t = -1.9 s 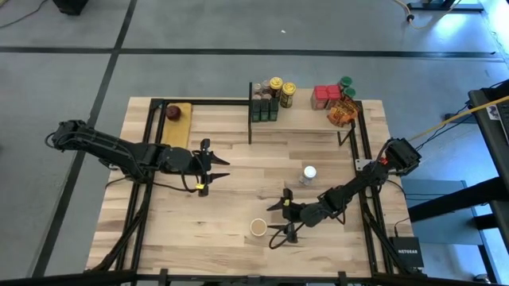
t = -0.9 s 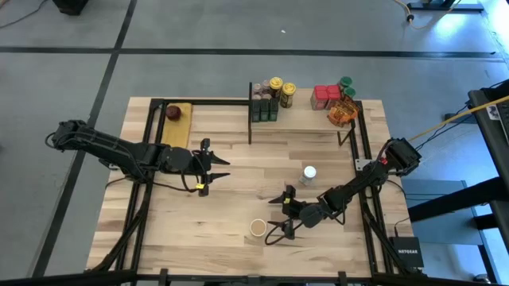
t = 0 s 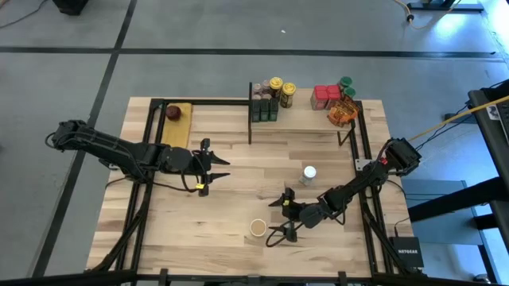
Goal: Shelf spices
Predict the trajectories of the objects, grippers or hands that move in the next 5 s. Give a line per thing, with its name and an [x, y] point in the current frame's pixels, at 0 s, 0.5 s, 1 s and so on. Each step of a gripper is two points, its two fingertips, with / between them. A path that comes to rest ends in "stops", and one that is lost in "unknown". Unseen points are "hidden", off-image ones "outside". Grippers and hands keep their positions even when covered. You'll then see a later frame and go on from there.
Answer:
tan-lidded spice jar: [258, 229] [258, 229] [258, 229] [258, 229] [258, 229] [258, 229] [262, 214] [276, 160] [285, 119] [288, 107] [289, 105]
robot's right gripper: [268, 226]/[269, 205] [267, 228]/[267, 206] [269, 236]/[267, 215] [262, 239]/[260, 217] [253, 241]/[250, 221] [252, 237]/[251, 221] [253, 232]/[252, 215] [265, 165]/[271, 148] [281, 113]/[292, 103] [280, 108]/[292, 100] [281, 108]/[293, 101]

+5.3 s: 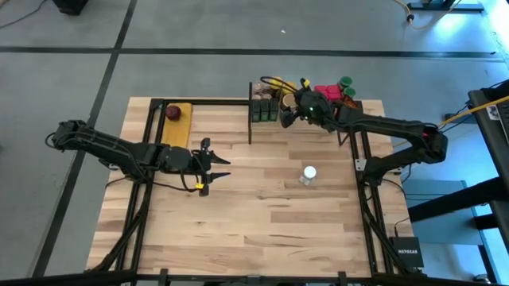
robot's right gripper: [281, 105]/[292, 99] [278, 105]/[290, 97] [276, 106]/[289, 98] [278, 105]/[292, 96] [280, 104]/[293, 94] [296, 110]/[310, 100] [296, 108]/[311, 97] [296, 109]/[311, 99] [294, 145]/[305, 131] [303, 177]/[314, 163] [302, 179]/[312, 166]

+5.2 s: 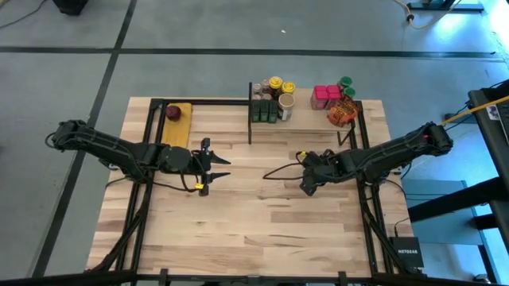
white-capped spice bottle: hidden hidden [303, 126] [312, 91] [305, 91] [305, 93] stops
robot's right gripper: [303, 178]/[311, 167] [303, 171]/[310, 163] [302, 127]/[311, 119] [307, 91]/[318, 87] [303, 88]/[313, 86] stops

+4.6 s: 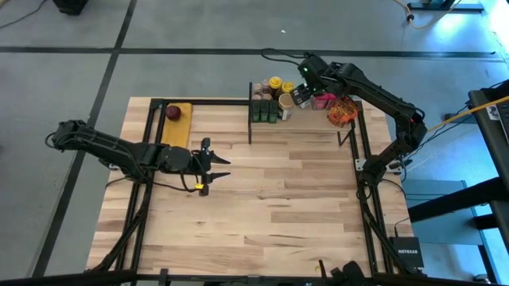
robot's right gripper: [302, 92]/[312, 87] [302, 90]/[312, 88] [301, 89]/[313, 89] [301, 89]/[312, 88] [299, 90]/[313, 89] [299, 85]/[314, 82] [306, 102]/[319, 92] [300, 101]/[313, 91] [299, 101]/[311, 91] stops

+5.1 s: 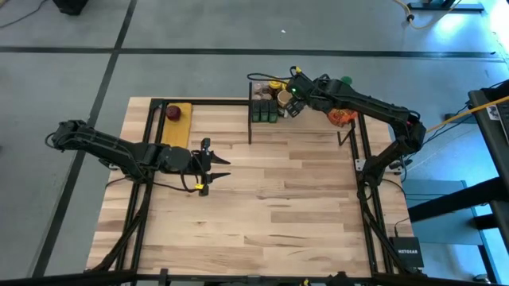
robot's left gripper: [231, 164]/[231, 173] [231, 164]/[231, 173] [231, 164]/[231, 173] [231, 164]/[231, 173] [226, 162]/[226, 171] [210, 157]/[210, 164] [203, 164]/[203, 165] [197, 163]/[197, 163] [197, 166]/[197, 166] [198, 167]/[198, 167] [199, 172]/[199, 172]
robot's right gripper: [296, 98]/[309, 89] [298, 93]/[312, 84] [296, 90]/[309, 83] [294, 95]/[307, 86] [303, 107]/[312, 98] [303, 142]/[303, 139] [305, 157]/[305, 156] [305, 157]/[305, 156] [311, 156]/[311, 154] stops

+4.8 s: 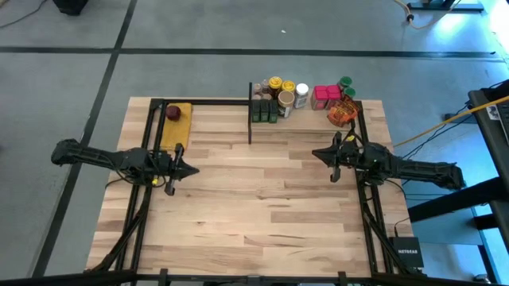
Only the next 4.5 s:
robot's left gripper: [200, 171]/[200, 171] [197, 163]/[197, 163] stops

